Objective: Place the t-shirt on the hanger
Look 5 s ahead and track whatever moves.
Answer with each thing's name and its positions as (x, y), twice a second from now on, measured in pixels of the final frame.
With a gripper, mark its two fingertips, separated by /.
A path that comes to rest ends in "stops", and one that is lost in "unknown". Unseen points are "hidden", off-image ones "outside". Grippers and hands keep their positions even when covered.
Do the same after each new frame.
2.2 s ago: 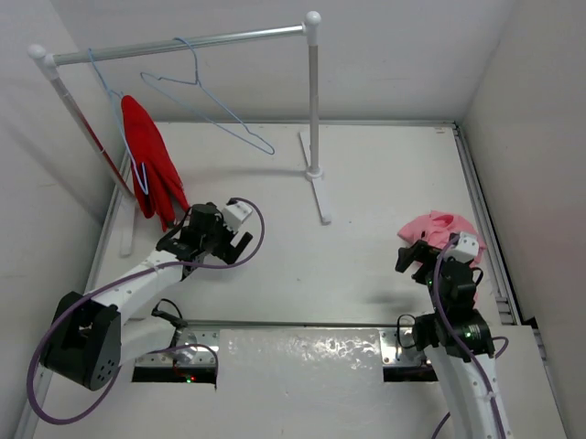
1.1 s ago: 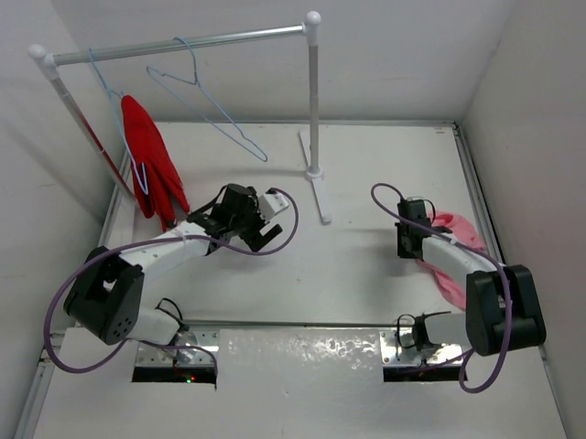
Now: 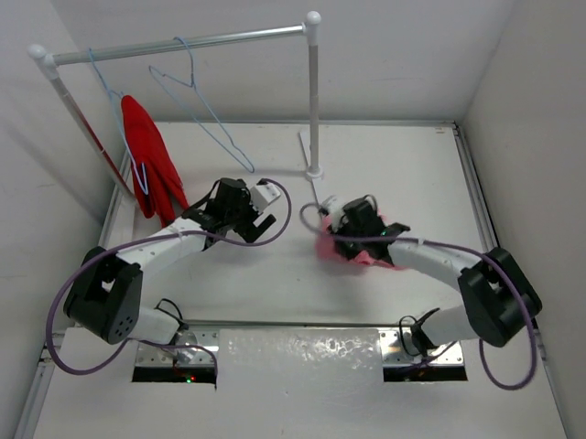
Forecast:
pink t-shirt: (359, 242) (331, 250) (321, 253) (321, 253) (322, 238) (323, 238) (323, 249) stops
robot's left gripper: (241, 205)/(261, 229) (250, 211)/(265, 236) (302, 236)/(309, 265) (312, 253)/(312, 255) (296, 212)/(297, 213) (278, 186)/(278, 188) (289, 226)/(289, 228) (281, 240)/(282, 244) (264, 251)/(265, 255) stops
robot's right gripper: (338, 249)/(339, 248) (324, 259)/(346, 239) (360, 236)/(375, 235) (346, 241)/(351, 241) (369, 218)/(370, 218) (391, 192)/(392, 191) (355, 198)/(368, 196) (327, 144)/(357, 130) (226, 107)/(251, 83) (209, 112)/(233, 93) (200, 108)/(227, 88)

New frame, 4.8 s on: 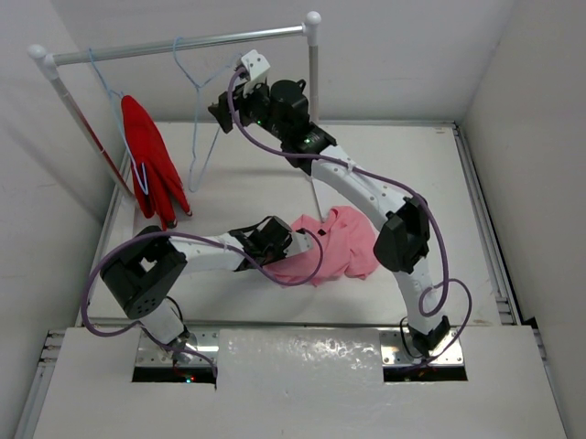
blue wire hanger: (206, 108) (187, 102) (199, 109) (202, 104) (216, 97) (228, 91) (273, 123) (341, 173) (351, 192) (352, 203) (347, 210)
robot's left gripper: (264, 248)/(265, 252) (264, 247)/(265, 252) (259, 240)/(262, 251) (258, 240)/(262, 250) (258, 240)/(262, 250) (258, 240)/(262, 250) (255, 228)/(265, 252) (272, 215)/(284, 243) (277, 162)/(295, 189) (289, 143)/(296, 179) (309, 147)/(308, 181)
robot's right gripper: (210, 107)/(235, 88) (186, 99)/(210, 85) (187, 109)/(205, 102) (193, 118)/(200, 117) (214, 113)/(215, 113) (221, 107)/(222, 106) (261, 150)/(262, 149) (339, 194)/(340, 193) (349, 210)/(350, 209) (345, 222)/(346, 222) (340, 226)/(341, 226)

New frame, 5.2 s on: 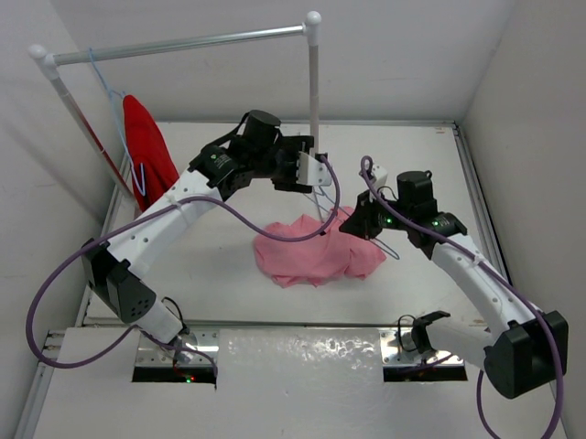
pink t-shirt: (321, 249) (321, 249) (321, 249) (321, 249) (321, 249) (322, 248) (322, 246) (318, 234) (300, 227) (288, 227) (288, 224)
blue wire hanger: (346, 212) (335, 208) (323, 203) (336, 209) (360, 224) (384, 233) (400, 239) (401, 240) (399, 240) (395, 241) (394, 243)
robot's left gripper: (308, 153)/(307, 177) (303, 182)/(302, 184) (304, 194)/(303, 196) (303, 189)/(302, 192) (298, 165)/(309, 202) (304, 216)/(309, 245) (294, 241)/(295, 242) (312, 140)/(312, 142) (242, 267)/(239, 283) (269, 190)/(279, 206) (278, 220)/(279, 221)
robot's right gripper: (339, 227)/(340, 227) (333, 236)/(348, 220) (315, 216)/(327, 195) (312, 204)/(313, 202) (335, 209)/(336, 208) (383, 210)/(384, 210) (388, 215)/(389, 215) (390, 213)/(391, 213) (388, 213)/(389, 213) (380, 215)/(381, 215) (379, 219)/(380, 219)

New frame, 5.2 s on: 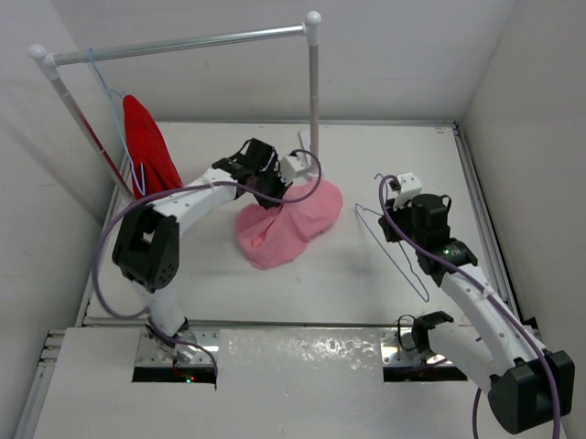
pink t-shirt: (288, 223) (269, 202) (250, 185) (279, 215) (301, 248) (304, 252) (304, 252) (303, 250) (299, 247) (295, 243) (294, 243)
blue wire hanger: (394, 244) (399, 241) (404, 238) (401, 239) (396, 240) (395, 241) (393, 241) (389, 241) (373, 242) (348, 245) (337, 241)
robot's left gripper: (281, 204)/(282, 205) (310, 160)/(311, 162) (271, 169)/(272, 171) (290, 245)/(290, 246) (294, 203)/(296, 212) (262, 155)/(279, 175) (251, 219)/(256, 231) (261, 223)/(267, 236) (259, 209)/(260, 211) stops
robot's right gripper: (380, 219)/(381, 219) (394, 211)/(396, 211) (393, 212)/(394, 212) (393, 211)/(394, 211) (381, 214)/(382, 213) (385, 215)/(386, 215) (379, 216)/(380, 215) (378, 215)/(379, 214) (355, 219)/(356, 218) (323, 238)/(323, 238) (321, 222)/(321, 222)

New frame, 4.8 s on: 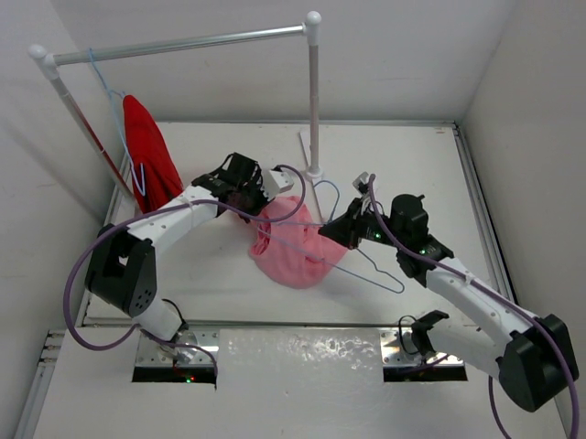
pink t-shirt: (295, 243) (293, 242) (292, 241) (293, 235) (295, 238) (292, 242) (291, 242) (292, 243) (291, 240) (288, 232) (287, 222)
blue wire hanger: (335, 245) (340, 236) (336, 236) (328, 222) (315, 218) (307, 228) (305, 230) (306, 230) (304, 217) (299, 193) (302, 173)
robot's left gripper: (259, 212)/(259, 213) (257, 209)/(262, 216) (263, 200)/(264, 201) (264, 187)/(265, 188) (282, 194)/(282, 195) (284, 213)/(289, 224) (251, 174)/(262, 200) (268, 187)/(271, 214) (276, 217)/(276, 219) (276, 202)/(276, 203) (273, 185)/(274, 186)
robot's right gripper: (318, 230)/(319, 229) (324, 218)/(325, 217) (323, 219)/(324, 219) (313, 203)/(314, 203) (297, 203)/(298, 202) (296, 215)/(296, 214) (296, 217)/(296, 216) (296, 216)/(296, 215) (295, 215)/(295, 215) (300, 194)/(321, 179) (343, 176)/(355, 173)

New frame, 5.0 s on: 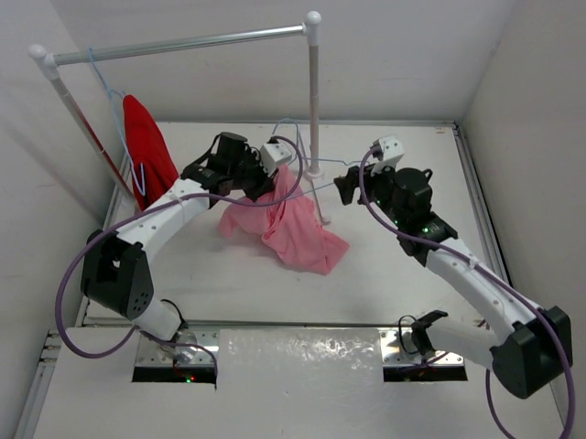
blue wire hanger: (302, 174) (306, 163) (306, 163) (306, 164) (306, 165) (307, 165) (308, 165) (301, 187) (295, 188) stops
robot's left gripper: (273, 187)/(274, 188) (277, 181)/(278, 182) (276, 181)/(277, 182) (277, 182)/(278, 183) (279, 184)/(279, 185) (279, 184)/(280, 185) (281, 184)/(282, 186) (271, 195)/(272, 196) (264, 196)/(264, 197) stops
robot's right gripper: (337, 178)/(360, 170) (290, 212)/(295, 211) (279, 202)/(286, 202) (287, 204)/(294, 204) (297, 207)/(306, 207) (285, 205)/(298, 206) (296, 211)/(297, 211) (341, 207)/(341, 207) (364, 212)/(365, 213) (320, 212)/(335, 213) (303, 222)/(310, 222)

